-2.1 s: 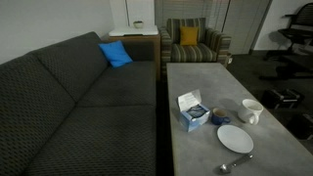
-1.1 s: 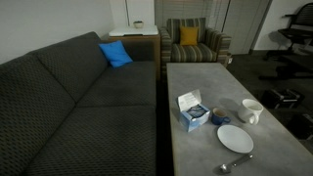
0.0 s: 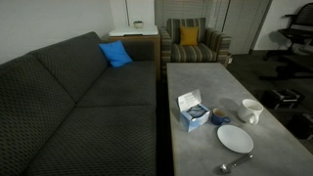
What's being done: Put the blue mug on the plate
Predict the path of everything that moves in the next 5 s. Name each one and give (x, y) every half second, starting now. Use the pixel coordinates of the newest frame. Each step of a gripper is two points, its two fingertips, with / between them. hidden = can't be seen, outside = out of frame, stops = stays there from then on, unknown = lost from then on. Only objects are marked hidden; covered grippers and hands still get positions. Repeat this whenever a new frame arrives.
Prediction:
gripper: outside outside outside/(293, 68) (311, 61)/(289, 79) (267, 78)/(254, 89) (250, 88)/(240, 97) (244, 95)/(234, 106) (235, 107)/(229, 117) (234, 110)/(227, 120) (234, 113)/(227, 123) (233, 115)/(227, 125)

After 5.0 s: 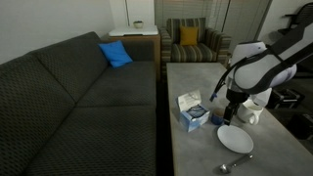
gripper: (233, 115)/(227, 125) (231, 118)/(227, 125) (231, 117)/(227, 126) (231, 120)/(228, 125) (230, 121)/(228, 125) (230, 121)/(229, 125) (230, 122)/(229, 124) (230, 122)/(229, 124) (228, 118)/(228, 120) (231, 119)/(231, 120) (232, 117)/(231, 118)

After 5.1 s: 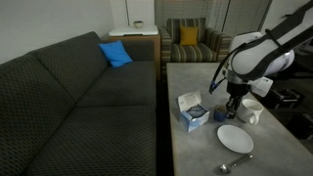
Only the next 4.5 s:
blue mug: (221, 113) (227, 116) (233, 125) (235, 128) (236, 129) (237, 131) (238, 132) stops
gripper: (232, 117)/(231, 118) (239, 118)/(239, 119) (247, 128)/(246, 129) (250, 133)/(249, 135) (248, 134)/(247, 136) (251, 135)/(250, 136) (256, 139)/(255, 141) (253, 140)/(252, 141) (255, 140)/(254, 141) (257, 139)/(254, 144)

